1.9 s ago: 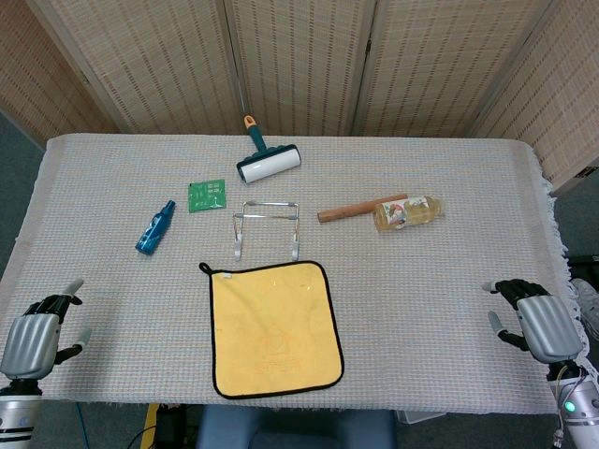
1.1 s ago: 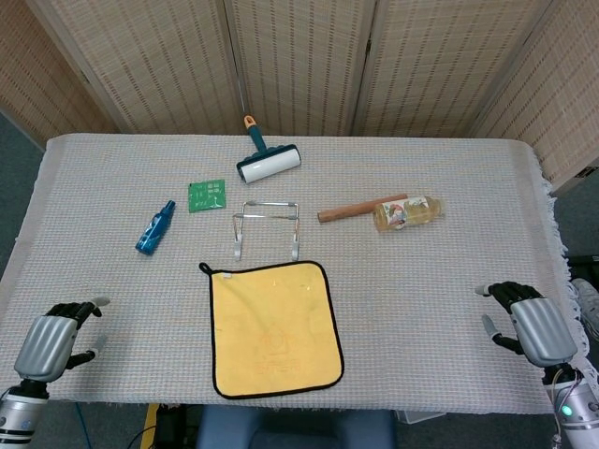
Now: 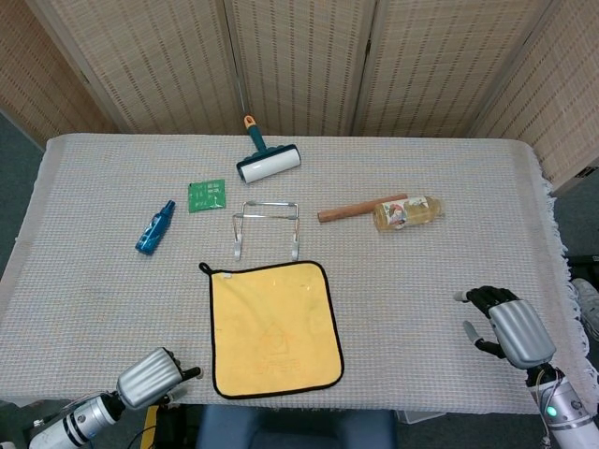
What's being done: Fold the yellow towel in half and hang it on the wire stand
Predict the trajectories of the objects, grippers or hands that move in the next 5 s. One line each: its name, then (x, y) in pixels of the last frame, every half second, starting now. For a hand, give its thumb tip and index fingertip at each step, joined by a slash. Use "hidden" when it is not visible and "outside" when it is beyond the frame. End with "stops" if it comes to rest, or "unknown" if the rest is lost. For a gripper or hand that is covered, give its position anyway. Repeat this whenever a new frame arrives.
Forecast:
yellow towel with dark backing: (274, 330) (274, 330) (274, 330) (274, 329) (274, 329) (274, 329) (274, 328) (274, 328) (274, 328) (272, 323) (270, 315)
left hand: (184, 391)/(201, 376) (206, 395)/(224, 380) (216, 396)/(236, 381) (223, 394)/(235, 383) (227, 391)/(235, 383) (229, 388)/(235, 381) (226, 387)/(233, 381) (224, 388)/(232, 382) (222, 388)/(230, 380) (218, 376)/(225, 366) (213, 357)/(219, 344)
right hand: (465, 322)/(455, 297) (469, 322)/(459, 297) (473, 323)/(463, 297) (476, 322)/(466, 296) (460, 325)/(449, 300) (402, 341)/(387, 320) (355, 372)/(336, 353) (343, 376)/(331, 365) (335, 371)/(325, 365) (329, 359)/(320, 352) (322, 343)/(314, 335)

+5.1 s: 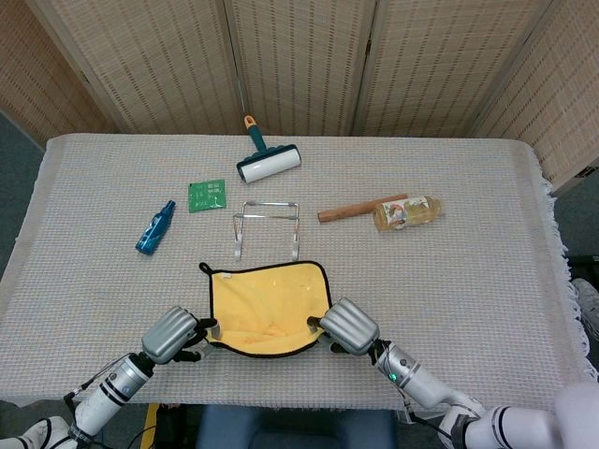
yellow towel with dark backing: (270, 311) (268, 303) (268, 301) (267, 300) (266, 300) stops
left hand: (212, 347)/(216, 335) (208, 322)/(210, 310) (206, 308)/(208, 294) (203, 301)/(209, 266) (192, 300)/(196, 256) (186, 305)/(188, 260) (182, 307)/(185, 261) (179, 308)/(181, 261) (176, 308)/(177, 262) (174, 308)/(175, 262) (171, 308)/(172, 262)
right hand: (319, 338)/(313, 329) (315, 313)/(311, 304) (312, 300)/(307, 291) (306, 292)/(302, 282) (304, 284)/(300, 274) (308, 277)/(303, 266) (310, 273)/(295, 242) (323, 280)/(311, 263) (322, 284)/(311, 273) (316, 285)/(306, 276) (310, 282)/(299, 272)

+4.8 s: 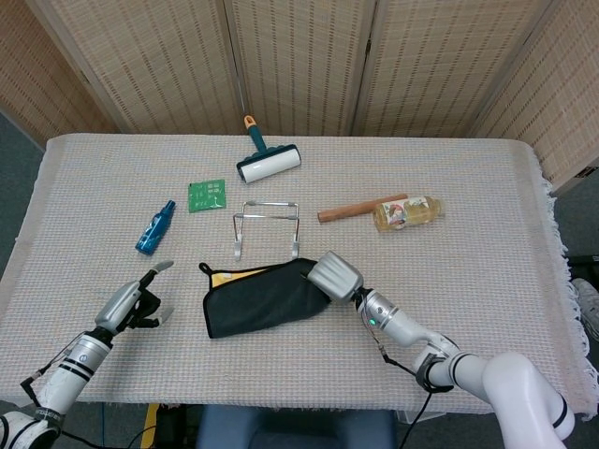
yellow towel with dark backing: (266, 297) (262, 294) (276, 266) (277, 243) (267, 224) (263, 214) (261, 215) (261, 227) (262, 235) stops
left hand: (172, 308)/(173, 262) (169, 308)/(169, 261) (167, 311)/(168, 264) (163, 314)/(166, 267) (158, 317)/(160, 269) (154, 319)/(155, 271) (151, 320)/(151, 273) (149, 318)/(149, 271) (147, 311)/(148, 264) (135, 297)/(139, 259) (118, 300)/(119, 258)
right hand: (314, 285)/(303, 277) (305, 276)/(294, 266) (297, 245)/(285, 231) (285, 216)/(273, 197) (268, 188)/(257, 167) (256, 172)/(248, 152) (252, 170)/(246, 147) (263, 171)/(249, 133) (298, 178)/(275, 134) (377, 214)/(363, 170) (436, 263)/(428, 225)

